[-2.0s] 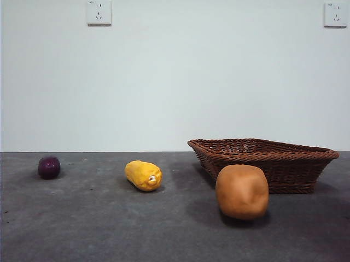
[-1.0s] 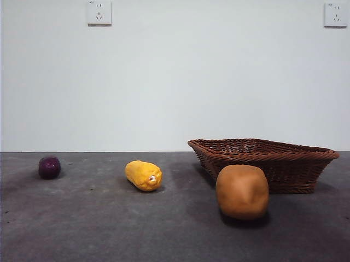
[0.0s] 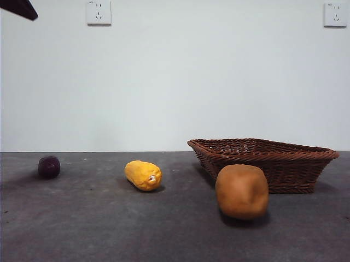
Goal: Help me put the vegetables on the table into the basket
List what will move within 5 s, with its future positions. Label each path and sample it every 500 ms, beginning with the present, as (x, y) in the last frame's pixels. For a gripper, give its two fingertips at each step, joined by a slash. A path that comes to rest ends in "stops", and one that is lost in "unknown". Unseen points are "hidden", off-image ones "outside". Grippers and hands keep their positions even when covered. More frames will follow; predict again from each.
brown wicker basket: (264, 165) (264, 165) (264, 165) (264, 165) (263, 165) (262, 119) (273, 84) (275, 70) (277, 67) (282, 69) (264, 67)
yellow squash: (143, 175) (143, 175) (143, 175) (143, 175) (143, 175) (143, 175) (143, 175) (143, 175) (145, 144) (150, 68) (165, 17)
left gripper: (36, 18)/(49, 0) (41, 24)/(56, 0) (48, 43)/(67, 0) (59, 54)/(80, 0) (65, 52)/(87, 0) (56, 90)/(93, 60) (93, 126)/(145, 109) (110, 155)/(164, 145) (120, 141)/(167, 136) (133, 66)/(166, 63) (154, 17)/(178, 14)
right gripper: outside (312, 75)/(339, 88) (287, 102)/(325, 116) (264, 140)/(307, 150) (282, 155)/(293, 157) (284, 111)/(289, 111) (294, 73)/(299, 74) (298, 59)/(303, 60) (300, 56)/(305, 57) (306, 58)/(311, 58) (288, 55)/(293, 56)

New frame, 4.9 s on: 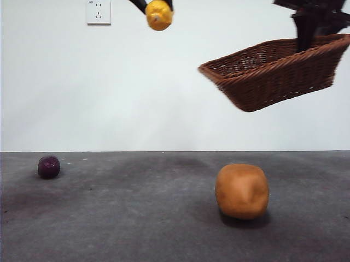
brown wicker basket: (276, 71) (218, 51) (259, 67) (292, 70) (297, 70) (296, 69) (295, 69) (295, 69) (279, 68) (208, 61) (208, 62)
yellow squash: (159, 15) (188, 24) hidden hidden hidden hidden hidden hidden hidden hidden hidden
orange-brown potato: (242, 192) (242, 192) (242, 192) (242, 192) (242, 192) (242, 192) (242, 192) (231, 184) hidden (152, 8) (154, 39)
left gripper: (148, 15)/(172, 11) (175, 27)/(201, 23) (161, 24)/(206, 4) (191, 62)/(259, 39) (207, 129)/(290, 115) (206, 158)/(285, 146) (206, 187)/(272, 182) (208, 181)/(259, 180) outside (128, 5)/(166, 0) (104, 6)/(147, 0)
right gripper: (299, 58)/(304, 59) (248, 44)/(254, 44) (283, 53)/(288, 53) (318, 57)/(323, 57) (324, 57)/(329, 58) (322, 56)/(327, 57) (322, 56)/(327, 57) (322, 56)/(326, 57) (306, 54)/(311, 54) (233, 45)/(238, 45) (233, 45)/(238, 46)

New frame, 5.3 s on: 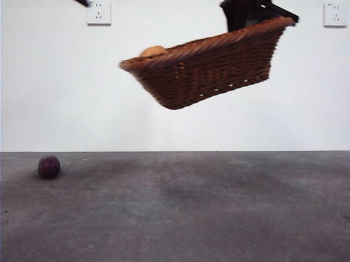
brown wicker basket: (208, 63) (226, 67) (229, 68) (232, 71) (235, 73) (224, 65) (219, 60) (236, 83) (263, 131) (267, 161) (267, 165)
orange-brown potato: (155, 61) (176, 66) (179, 67) (182, 70) (186, 73) (174, 64) (170, 60) (188, 82) (218, 126) (222, 148) (223, 150)
purple eggplant: (49, 167) (49, 167) (49, 167) (58, 120) (70, 62) (152, 14) (200, 29) hidden hidden hidden hidden
left gripper: (87, 6)/(134, 0) (29, 111)/(73, 100) (25, 163)/(66, 156) (38, 120)/(70, 116) (55, 58)/(75, 57) (129, 14)/(154, 9) (181, 40)/(217, 19) (184, 51)/(231, 8) outside outside outside
right gripper: (232, 46)/(238, 46) (251, 51)/(256, 51) (252, 52)/(257, 53) (254, 54)/(259, 55) (256, 56)/(261, 57) (249, 50)/(254, 51) (247, 48)/(252, 48) (261, 69)/(266, 70) (285, 120)/(290, 121) (286, 151)/(302, 153) (287, 105)/(331, 113)

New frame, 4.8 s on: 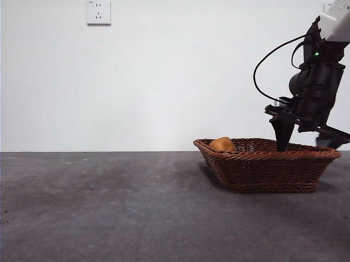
right gripper: (281, 153)/(316, 159) (292, 68)/(342, 77) outside outside outside outside outside outside outside outside outside

